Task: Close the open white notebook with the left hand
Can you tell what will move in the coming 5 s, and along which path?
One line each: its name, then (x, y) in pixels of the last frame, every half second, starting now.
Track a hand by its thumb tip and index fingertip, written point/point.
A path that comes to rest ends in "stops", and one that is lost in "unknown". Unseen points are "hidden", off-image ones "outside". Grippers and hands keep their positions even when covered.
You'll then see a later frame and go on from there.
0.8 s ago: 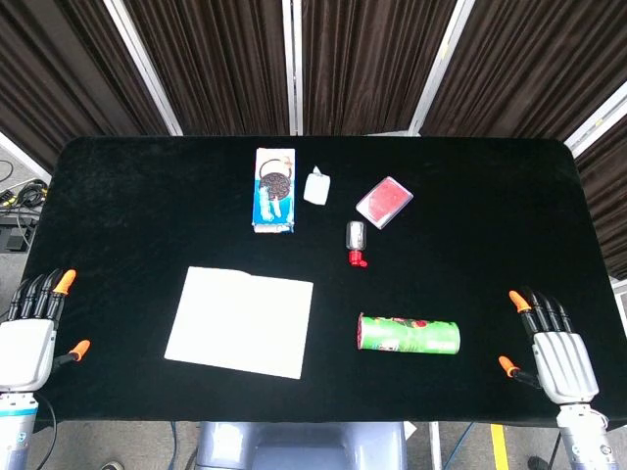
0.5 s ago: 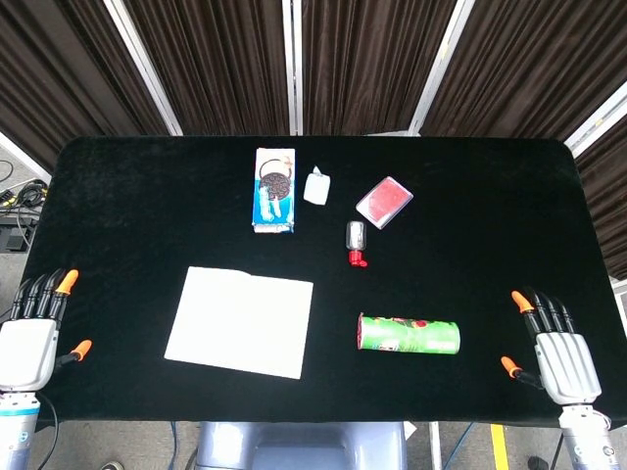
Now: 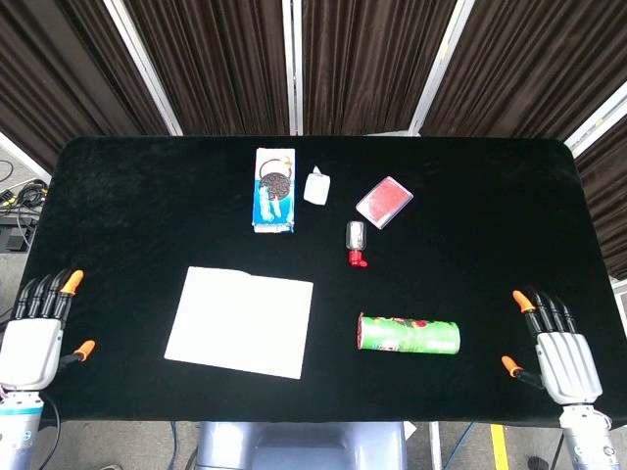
white notebook: (241, 321) (241, 321) (241, 321) (241, 321) (241, 321) (242, 318) (244, 313) (259, 314) (269, 318) stops
left robot hand: (93, 343)/(80, 272) (131, 364)/(139, 296) (173, 365)/(189, 310) (184, 364)/(203, 313) (187, 363)/(207, 312) (188, 358)/(209, 309) (191, 349)/(213, 301) (217, 341)/(241, 293) (229, 341)/(251, 291) (224, 340)/(245, 287) (180, 340)/(193, 282)

